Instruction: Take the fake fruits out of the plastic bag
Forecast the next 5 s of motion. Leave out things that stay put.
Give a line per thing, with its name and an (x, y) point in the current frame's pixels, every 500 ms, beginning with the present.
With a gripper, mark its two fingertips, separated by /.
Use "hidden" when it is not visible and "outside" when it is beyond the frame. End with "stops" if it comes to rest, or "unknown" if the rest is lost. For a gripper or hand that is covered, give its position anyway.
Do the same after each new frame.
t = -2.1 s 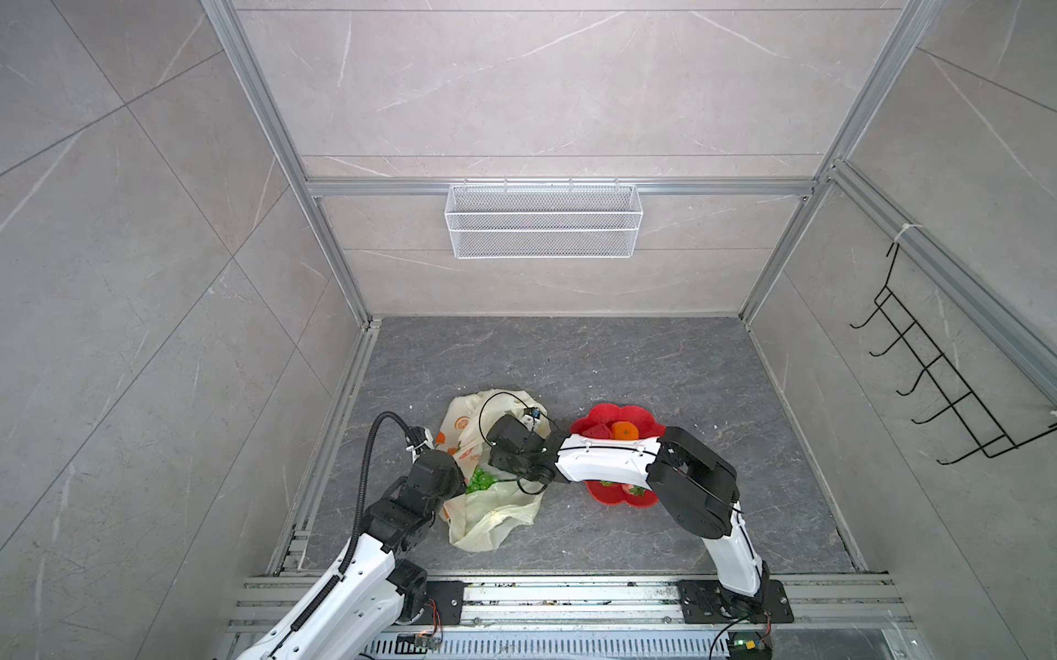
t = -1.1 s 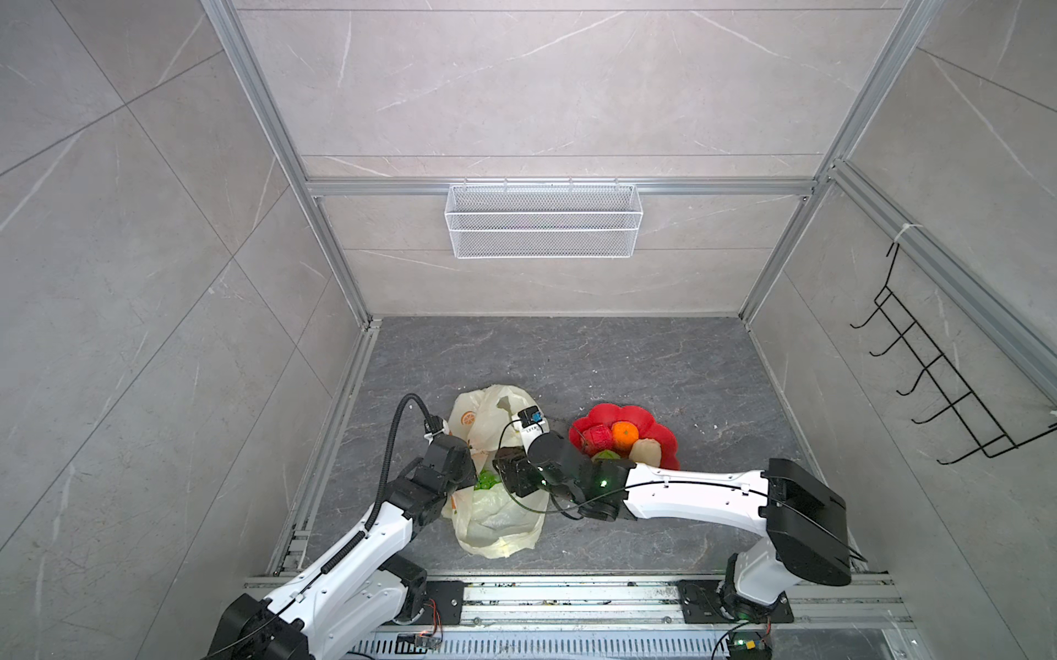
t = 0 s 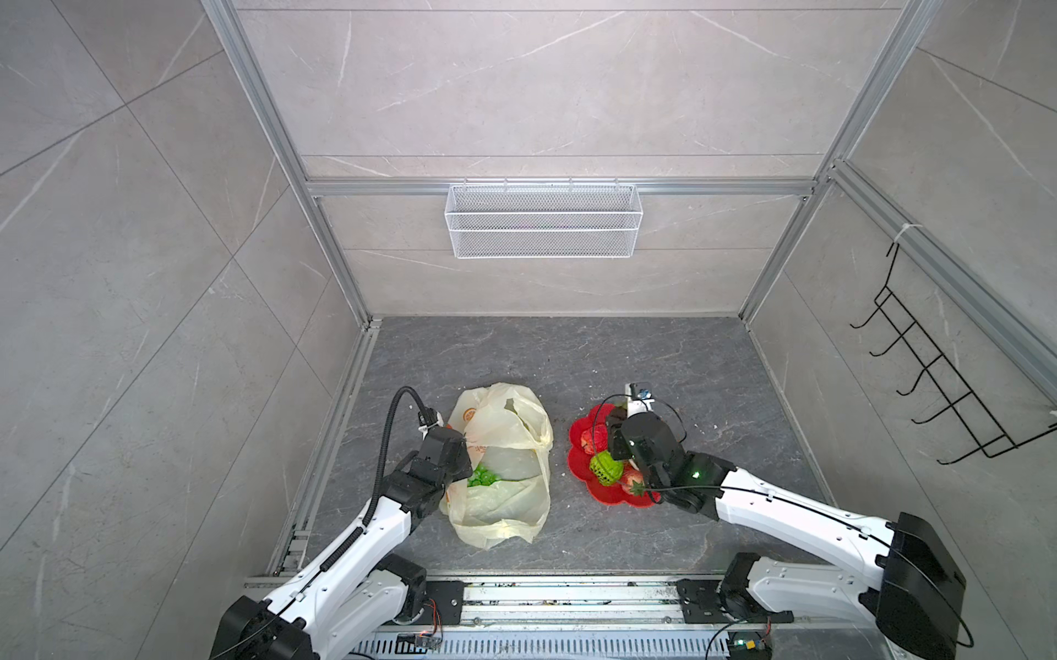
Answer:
right gripper: (608, 436)/(628, 419) (615, 430)/(637, 416) (623, 424)/(646, 413) (621, 424)/(646, 412) (619, 423)/(646, 410) (583, 443)/(604, 425) (527, 468)/(541, 445) (521, 454)/(532, 431) (514, 441)/(522, 417) (507, 441)/(515, 421) (504, 450)/(514, 434)

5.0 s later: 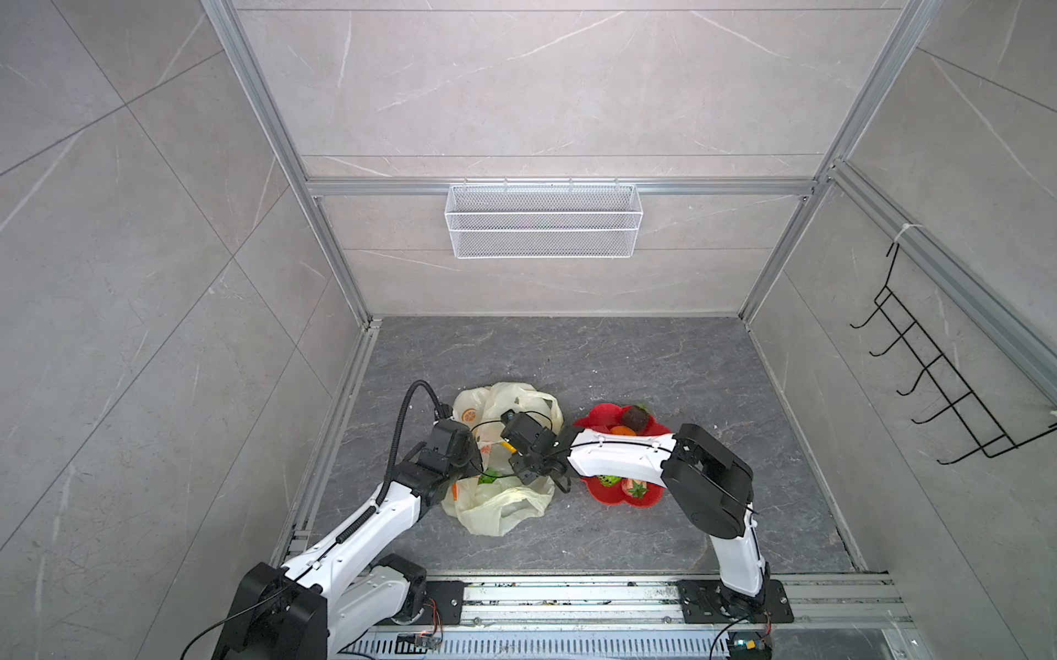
yellow banana: (510, 444) hidden hidden (524, 427) (537, 424) (547, 425) (571, 420) (604, 415) (618, 422) (614, 428) (618, 435)
right gripper: (504, 450)/(514, 434) (510, 446)/(519, 431) (516, 443)/(525, 429) (522, 440)/(532, 427) (533, 439)/(543, 425) (548, 440)/(558, 426) (581, 436)/(591, 422) (613, 432)/(625, 419) (618, 435)/(631, 422) stops

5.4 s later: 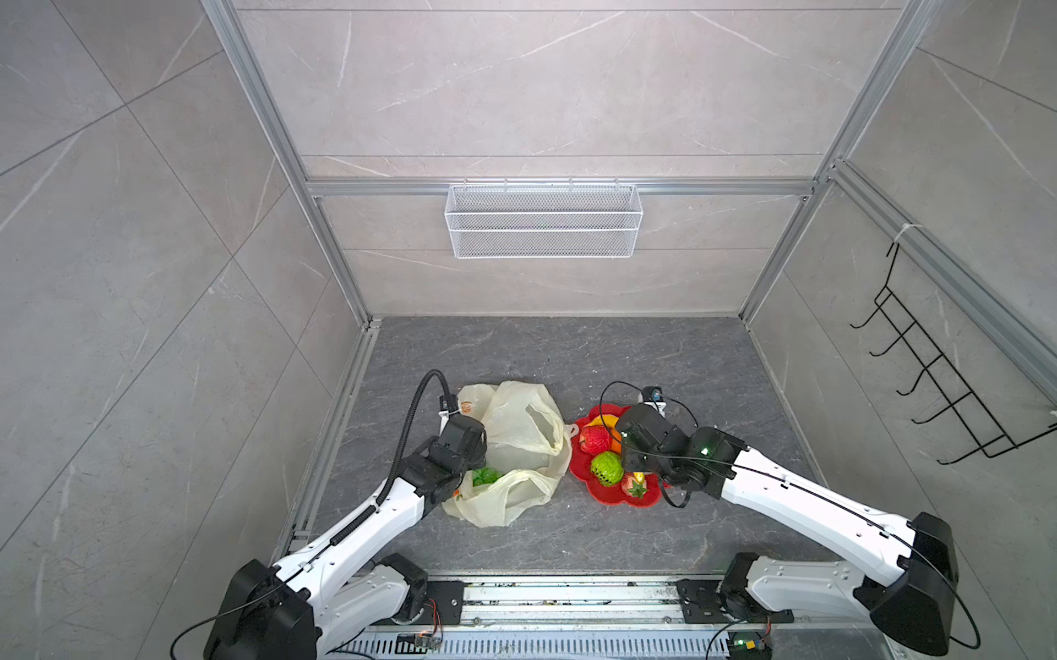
pale yellow plastic bag: (509, 452) (504, 452) (502, 459) (499, 465) (497, 472) (499, 475) (500, 477) (498, 474) (497, 471) (501, 466) (505, 465)
green grape bunch: (481, 475) (481, 475) (481, 476) (481, 477) (481, 479) (476, 479) (471, 478) hidden hidden (500, 462) (502, 463)
left gripper: (474, 446)/(479, 450) (484, 442)/(489, 447) (477, 450)/(482, 455) (471, 459)/(476, 464) (464, 467)/(469, 472) (455, 470)/(460, 475) (449, 475)/(454, 480) stops
right gripper: (616, 442)/(636, 426) (533, 462)/(550, 441) (523, 479)/(539, 457) (513, 495)/(529, 472) (502, 512)/(519, 488) (486, 502)/(501, 478) (473, 494)/(481, 469) (461, 489)/(461, 464) (455, 485)/(454, 467) (475, 474)/(478, 461) (488, 467)/(495, 455)

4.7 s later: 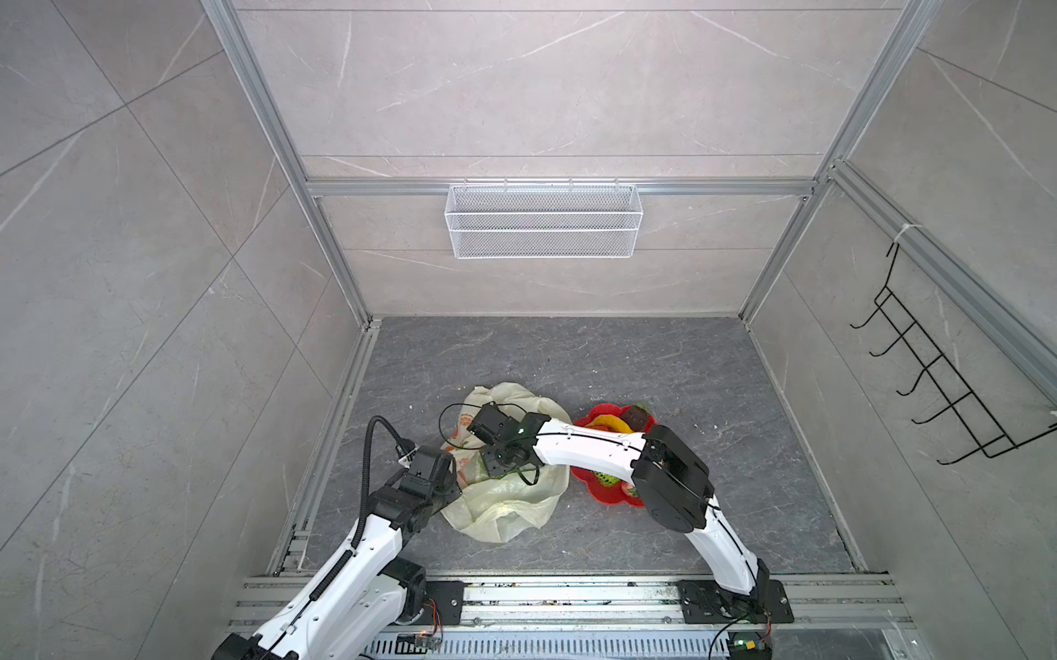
pale yellow plastic bag: (504, 464) (506, 466) (505, 469) (494, 468) (485, 458) (480, 451) (472, 429) (474, 427) (476, 424) (481, 421) (493, 412)
green grape bunch: (500, 462) (503, 464) (504, 463) (503, 455) (516, 455) (535, 459) (553, 460) (585, 464) (616, 469) stops
left gripper: (451, 483)/(456, 488) (453, 481)/(458, 486) (455, 474)/(459, 479) (457, 454)/(462, 459) (461, 440)/(466, 445) (459, 437)/(464, 442) (438, 406)/(443, 411) (438, 410)/(443, 415) (439, 414)/(444, 419) (442, 411)/(447, 416) (451, 401)/(456, 406)
right gripper: (487, 467)/(494, 455) (488, 467)/(496, 455) (489, 465)/(498, 453) (493, 457)/(503, 445) (507, 456)/(517, 444) (525, 459)/(535, 447) (547, 460)/(557, 449) (575, 460)/(586, 450) (603, 460)/(616, 450) (601, 451)/(619, 438) (605, 444)/(625, 428)

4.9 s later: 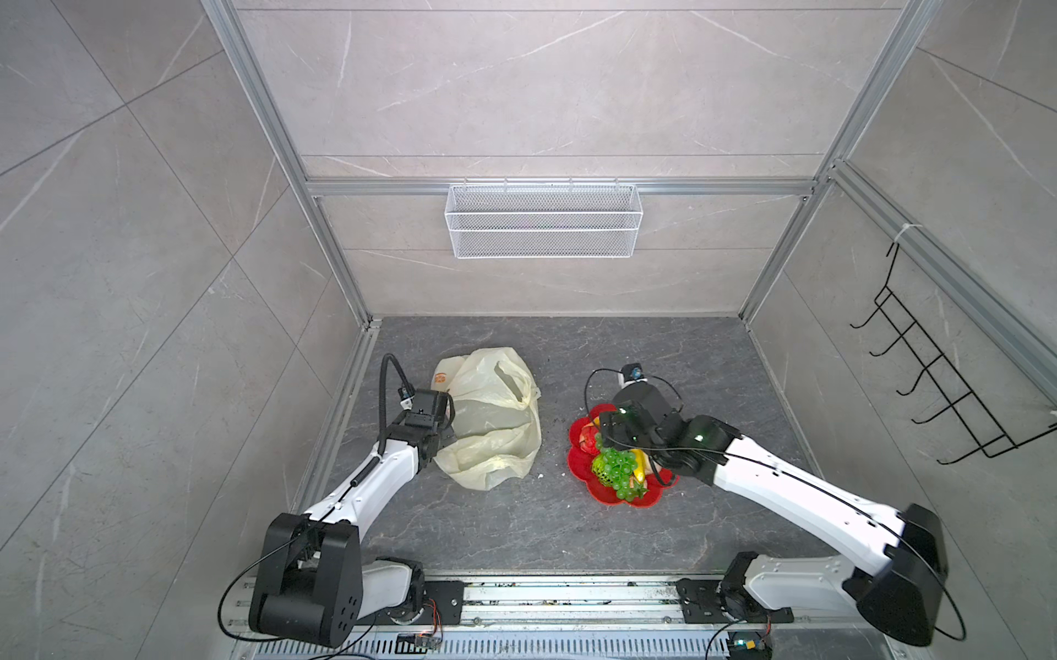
pale yellow plastic bag: (486, 417) (541, 375) (565, 358) stops
dark brown fruit: hidden (636, 417) (636, 417) (636, 417) (636, 417) (636, 417) (633, 418) (593, 419) (573, 420) stops
yellow banana: (624, 442) (624, 442) (624, 442) (624, 442) (624, 442) (624, 442) (621, 443) (583, 445) (563, 447) stops
green grape bunch: (618, 464) (618, 462) (618, 462) (618, 462) (618, 462) (618, 462) (613, 463) (574, 465) (555, 466) stops
red flower-shaped bowl: (623, 454) (623, 454) (623, 454) (623, 454) (623, 454) (623, 454) (620, 456) (581, 457) (561, 458) stops
left gripper: (444, 409)/(449, 414) (495, 349)/(499, 356) (530, 335)/(531, 346) (528, 362)/(530, 389) (546, 426)/(551, 451) (567, 451)/(570, 466) (573, 455)/(575, 464) (537, 459)/(539, 467) (500, 448)/(504, 464) (467, 429)/(477, 455) (419, 406)/(450, 411)
right gripper: (600, 442)/(621, 427) (637, 457)/(649, 432) (642, 461)/(652, 435) (657, 447)/(667, 421) (663, 441)/(674, 415) (661, 443)/(672, 420) (660, 446)/(670, 423) (658, 447)/(669, 424) (661, 442)/(670, 418) (666, 433)/(673, 408) (672, 420)/(682, 395)

